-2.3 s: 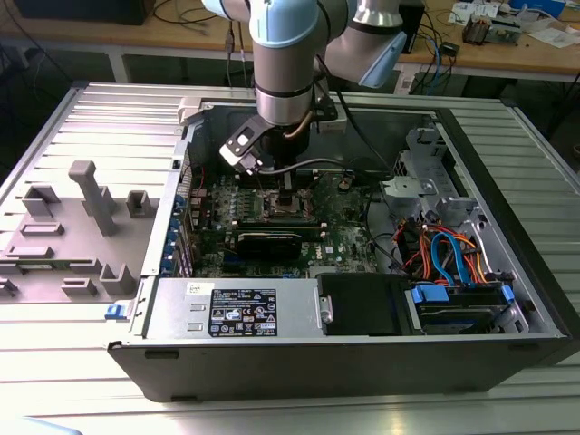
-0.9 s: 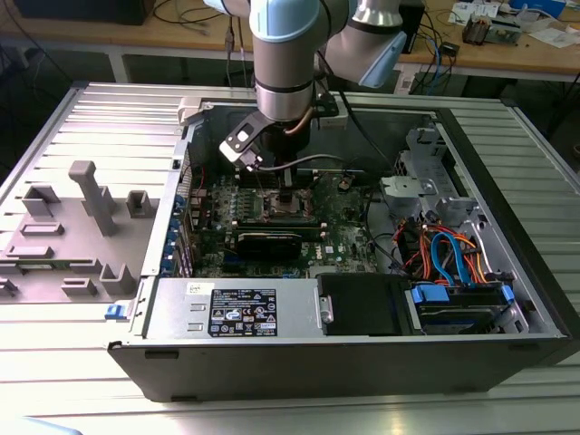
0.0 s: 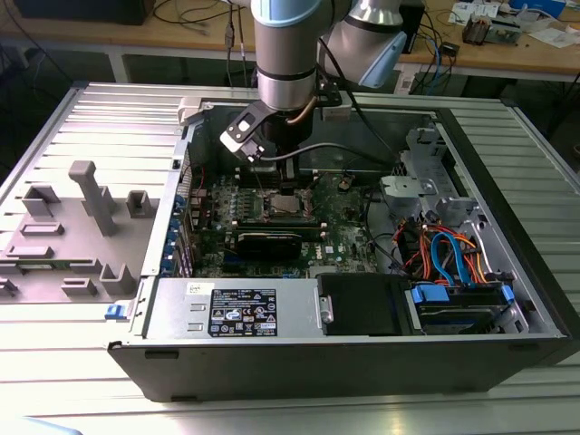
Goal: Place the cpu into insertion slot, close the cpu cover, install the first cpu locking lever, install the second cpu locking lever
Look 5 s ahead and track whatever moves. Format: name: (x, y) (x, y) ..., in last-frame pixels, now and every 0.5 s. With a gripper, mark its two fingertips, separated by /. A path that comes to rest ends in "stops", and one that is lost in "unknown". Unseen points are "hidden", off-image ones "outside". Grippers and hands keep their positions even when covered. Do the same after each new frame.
gripper: (287, 195)/(287, 195) (288, 195)/(288, 195) (288, 195)/(288, 195) (288, 191)/(288, 191) (289, 185)/(289, 185) (289, 179)/(289, 179) (289, 178)/(289, 177) (291, 178)/(291, 177) (291, 177)/(291, 177) (297, 177)/(297, 177) (297, 175)/(297, 175)

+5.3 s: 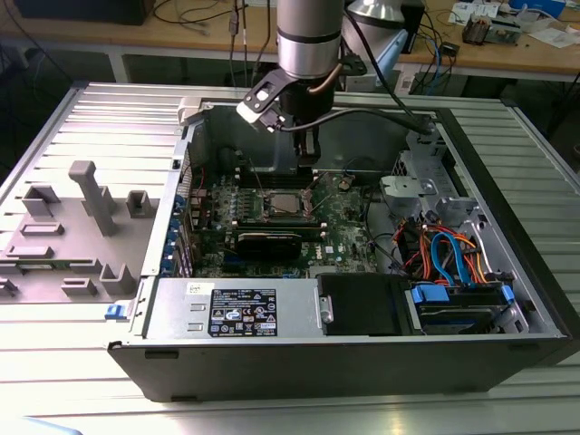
gripper: (303, 175)/(303, 175) (312, 176)/(312, 176) (319, 176)/(319, 176) (322, 176)/(322, 176) (327, 176)/(327, 176) (334, 176)/(334, 176) (341, 176)/(341, 176) (344, 176)/(344, 176) (344, 179)/(344, 179) (342, 184)/(342, 184) (342, 185)/(342, 185)

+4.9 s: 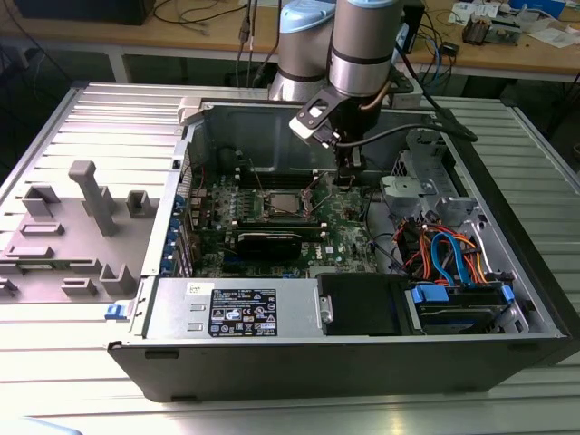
metal CPU cover frame: (317, 192) (314, 192) (312, 191) (309, 190) (295, 197) (285, 202) stops
gripper: (342, 185)/(342, 185) (339, 185)/(339, 185) (332, 185)/(332, 185) (325, 185)/(325, 185) (314, 185)/(314, 184) (313, 185)/(313, 184) (312, 185)/(312, 184) (312, 185)/(311, 185) (307, 186)/(307, 185) (297, 187)/(297, 187) (291, 191)/(291, 190)

